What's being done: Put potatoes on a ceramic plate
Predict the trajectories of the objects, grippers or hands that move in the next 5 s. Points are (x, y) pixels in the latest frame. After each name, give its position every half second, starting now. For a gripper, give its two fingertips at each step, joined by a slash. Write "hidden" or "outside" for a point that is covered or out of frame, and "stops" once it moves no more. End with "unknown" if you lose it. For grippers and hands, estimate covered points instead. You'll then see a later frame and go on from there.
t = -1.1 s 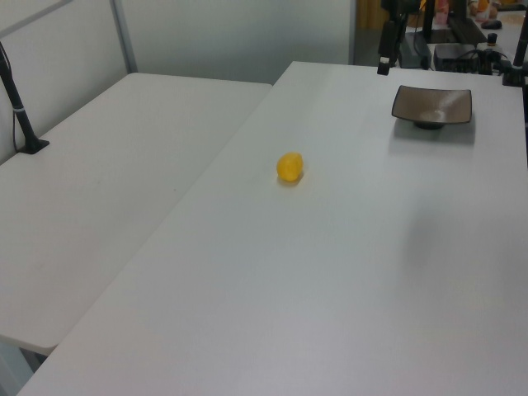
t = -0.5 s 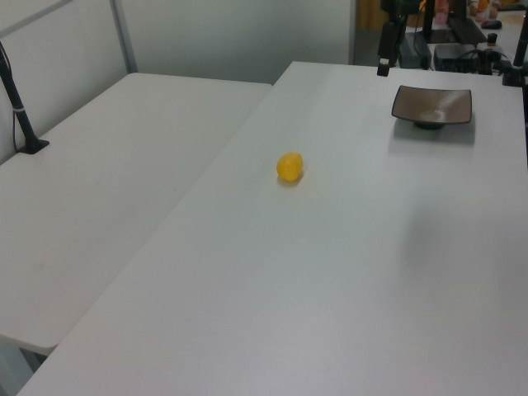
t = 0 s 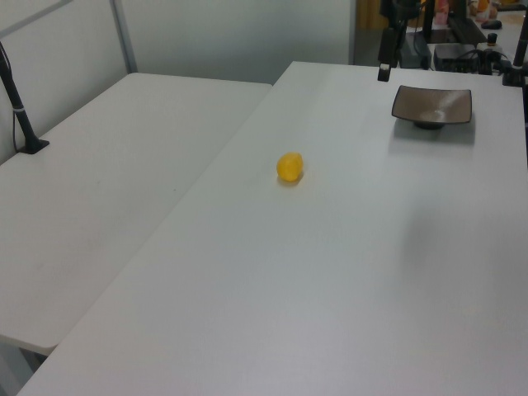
yellow potato: (290, 167) (290, 167) (290, 167) (290, 167) (290, 167) (290, 167) (290, 167) (290, 167) (291, 167) (289, 160) (306, 121)
gripper: (390, 68)/(382, 81) (364, 81)/(355, 94) (331, 89)/(317, 102) (325, 109)/(294, 115) (329, 141)/(293, 141) (318, 156)/(285, 150) (310, 165)/(278, 156) (307, 169)/(277, 161) (302, 171)/(280, 166) (300, 164)/(278, 159) (312, 122)/(289, 119)

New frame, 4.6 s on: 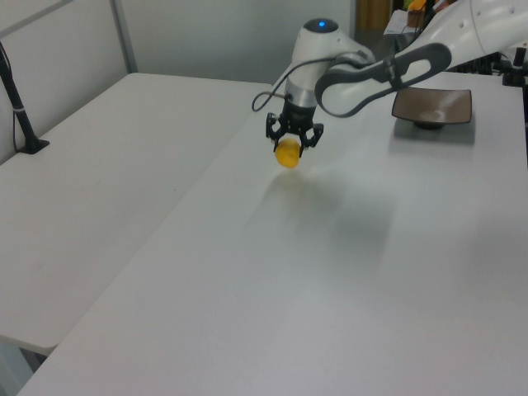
yellow potato: (288, 153) (312, 111) (351, 99) (381, 88) (403, 71) (419, 65) (426, 77) (429, 100) (429, 105) stops
gripper: (298, 157)/(276, 152) (321, 112)/(297, 110) (358, 93)/(337, 98) (381, 90)/(374, 100) (398, 68)/(395, 78) (416, 61)/(415, 70) (421, 78)/(419, 87) (424, 99)/(423, 109) (426, 95)/(424, 110) (429, 45)/(419, 58) (432, 26)/(416, 34)

